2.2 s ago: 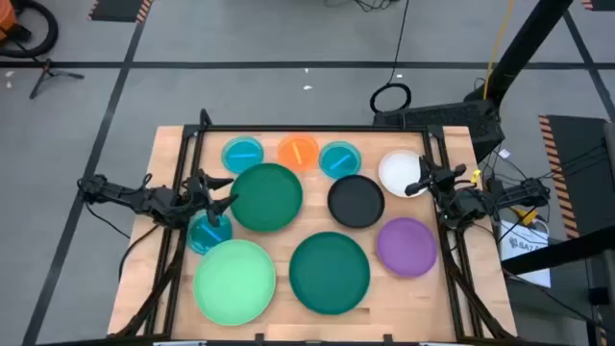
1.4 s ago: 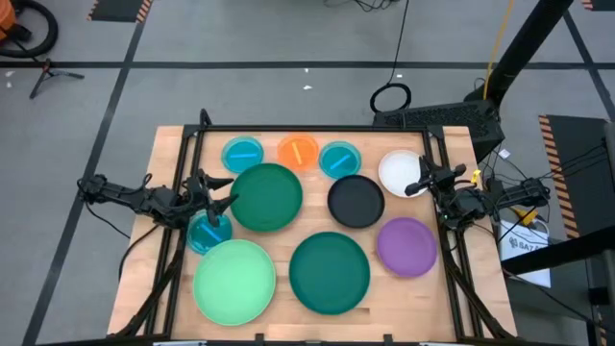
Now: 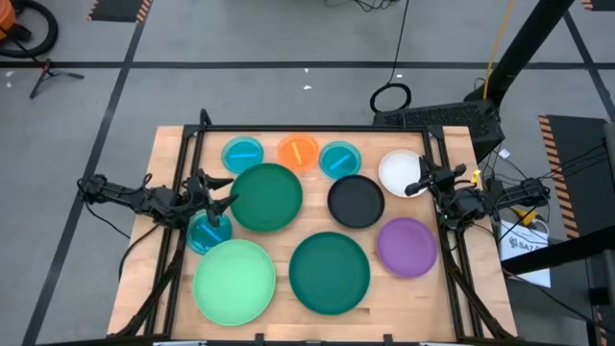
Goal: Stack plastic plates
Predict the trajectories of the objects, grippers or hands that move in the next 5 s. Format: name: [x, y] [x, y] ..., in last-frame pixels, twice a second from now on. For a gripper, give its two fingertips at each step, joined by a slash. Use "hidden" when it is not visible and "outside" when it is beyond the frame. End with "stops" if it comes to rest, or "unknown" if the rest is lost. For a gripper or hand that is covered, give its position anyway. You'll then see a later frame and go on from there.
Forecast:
robot's left gripper: [234, 181]/[239, 196] [234, 181]/[239, 196] [234, 180]/[240, 196] [239, 189]/[238, 203] [249, 191]/[247, 205] [268, 186]/[271, 201] [264, 212]/[269, 227] [264, 236]/[265, 253] [266, 239]/[265, 256] [269, 244]/[269, 261] [268, 250]/[268, 267]
robot's right gripper: [419, 159]/[421, 158] [419, 159]/[421, 158] [402, 168]/[403, 167] [391, 173]/[392, 171] [386, 164]/[388, 162] [389, 154]/[391, 152] stops

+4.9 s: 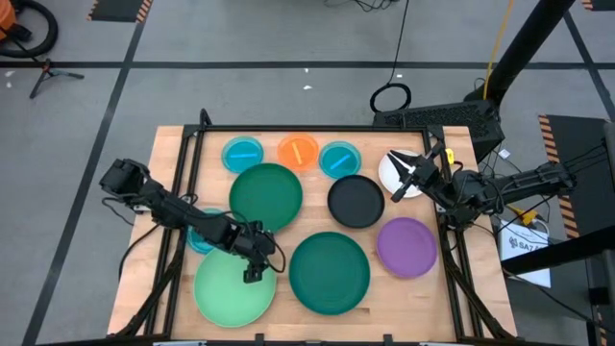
light green plate: [234, 284] [234, 284] [234, 284] [234, 284] [234, 284] [234, 284] [232, 288] [245, 295] [258, 264] [272, 213] [262, 193]
robot's left gripper: [268, 249]/[268, 266] [272, 250]/[271, 268] [264, 247]/[258, 265] [265, 250]/[258, 266] [267, 250]/[259, 266] [268, 253]/[260, 269] [264, 259]/[262, 262] [264, 256]/[264, 256] [262, 227]/[262, 227] [246, 171]/[246, 171] [237, 159]/[238, 160]

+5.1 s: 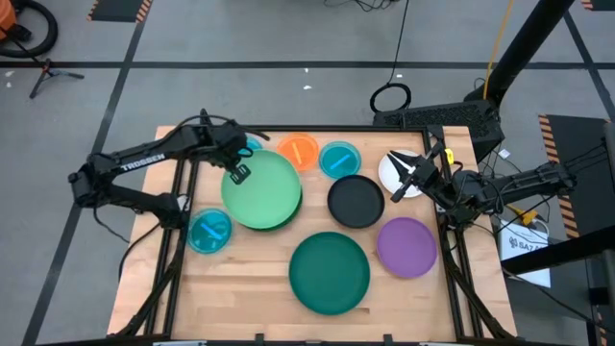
robot's left gripper: [237, 159]/[238, 159] [238, 159]/[239, 160] [238, 156]/[239, 157] [237, 154]/[239, 157] [244, 158]/[247, 162] [273, 187]/[274, 192] [266, 218]/[265, 223] [248, 196]/[248, 203] [237, 178]/[238, 184] stops
robot's right gripper: [389, 154]/[391, 152] [389, 154]/[391, 152] [389, 154]/[391, 152] [389, 154]/[391, 152] [389, 154]/[391, 152] [389, 154]/[391, 152] [389, 154]/[391, 152] [382, 161]/[383, 159] [346, 177]/[347, 175] [327, 207]/[327, 205] [323, 218]/[323, 213]

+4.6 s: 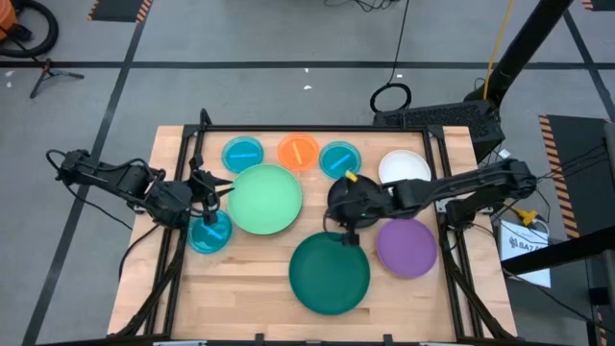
large dark teal plate: [330, 273] [330, 273] [330, 273] [330, 271] [327, 271] [319, 270] [308, 251] [294, 218] [288, 201] [282, 184] [270, 195]
robot's right gripper: [326, 215]/[326, 213] [323, 217]/[323, 210] [319, 234]/[318, 221] [320, 237]/[319, 225] [317, 234]/[317, 229] [314, 232]/[314, 231] [313, 214]/[313, 213] [308, 175]/[308, 175] [307, 159]/[308, 158] [303, 156]/[307, 154] [302, 162]/[306, 155]

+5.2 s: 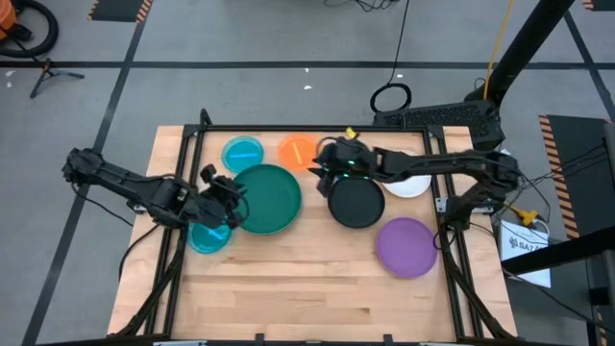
black plate: [356, 201] [356, 201] [356, 201] [356, 201] [355, 203] [345, 208] [329, 200] [296, 185] [274, 184] [270, 188] [270, 192]
robot's left gripper: [245, 186]/[248, 191] [262, 192]/[264, 198] [263, 181]/[265, 186] [262, 177]/[265, 182] [261, 178]/[263, 182] [261, 178]/[263, 183] [261, 177]/[263, 182] [249, 164]/[252, 169] [235, 160]/[238, 165] stops
robot's right gripper: [309, 168]/[313, 161] [341, 201]/[344, 193] [380, 209]/[386, 205] [381, 202]/[388, 198] [375, 200]/[381, 197] [368, 196]/[369, 196] [349, 184]/[349, 184] [317, 168]/[317, 167] [292, 165]/[293, 165] [290, 169]/[291, 168] [290, 171]/[293, 168]

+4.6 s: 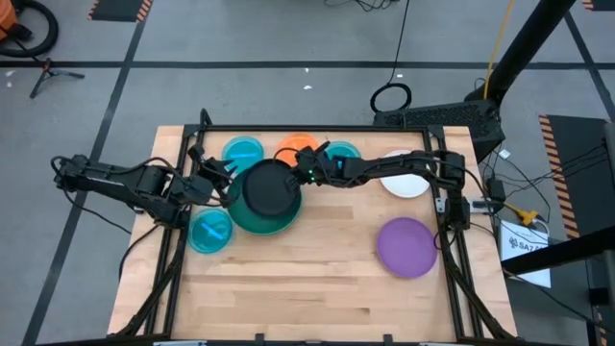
purple plate: [406, 247] [406, 247] [406, 247] [406, 247] [406, 247] [406, 247] [405, 247] [395, 249] [386, 251] [350, 230] [311, 202]
robot's right gripper: [290, 170]/[292, 168] [292, 171]/[295, 168] [324, 209]/[327, 206] [382, 224]/[382, 219] [389, 221]/[389, 216] [389, 222]/[388, 211] [388, 224]/[386, 214] [385, 224]/[384, 216] [388, 223]/[388, 223] [360, 204]/[360, 204] [327, 174]/[327, 174]

